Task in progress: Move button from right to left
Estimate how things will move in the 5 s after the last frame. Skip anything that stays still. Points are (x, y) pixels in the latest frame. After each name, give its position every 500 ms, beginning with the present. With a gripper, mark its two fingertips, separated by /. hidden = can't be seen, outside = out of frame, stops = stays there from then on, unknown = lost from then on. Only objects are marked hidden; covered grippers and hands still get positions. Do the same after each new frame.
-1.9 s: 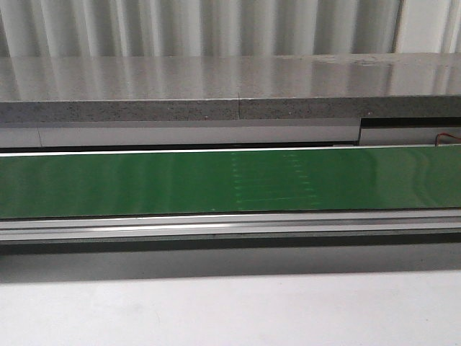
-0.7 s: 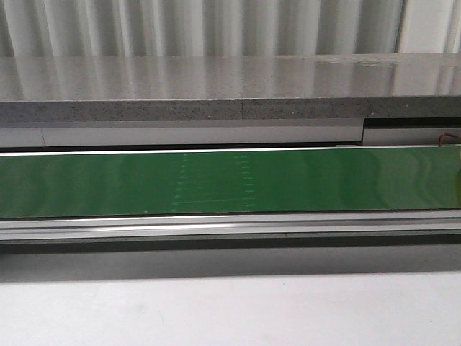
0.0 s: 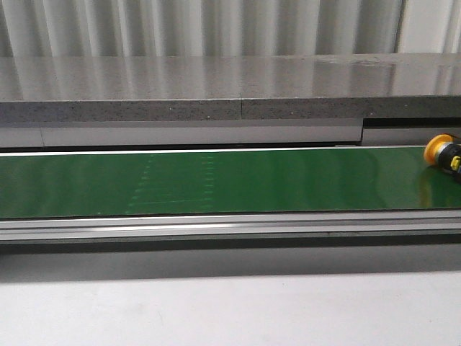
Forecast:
push button with yellow cap and blue base: (460, 163) (442, 165) (417, 166) (389, 167) (362, 167) (335, 168) (307, 168) (280, 169) (252, 170) (226, 170) (200, 171)

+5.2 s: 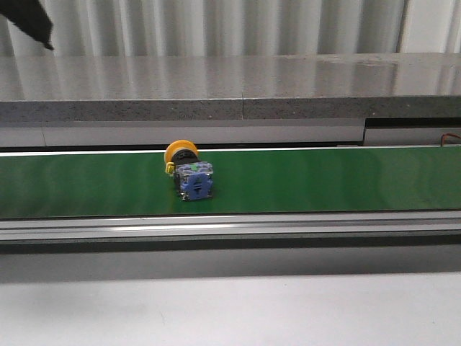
push button with yellow cap and blue base: (189, 171) (161, 172) (135, 172) (108, 166) (82, 138) hidden hidden hidden hidden hidden hidden
robot's left gripper: outside/(46, 58) (83, 132)/(143, 123) (103, 165)/(161, 159) (110, 197)/(148, 197) (46, 135)/(76, 136) outside outside outside outside outside outside

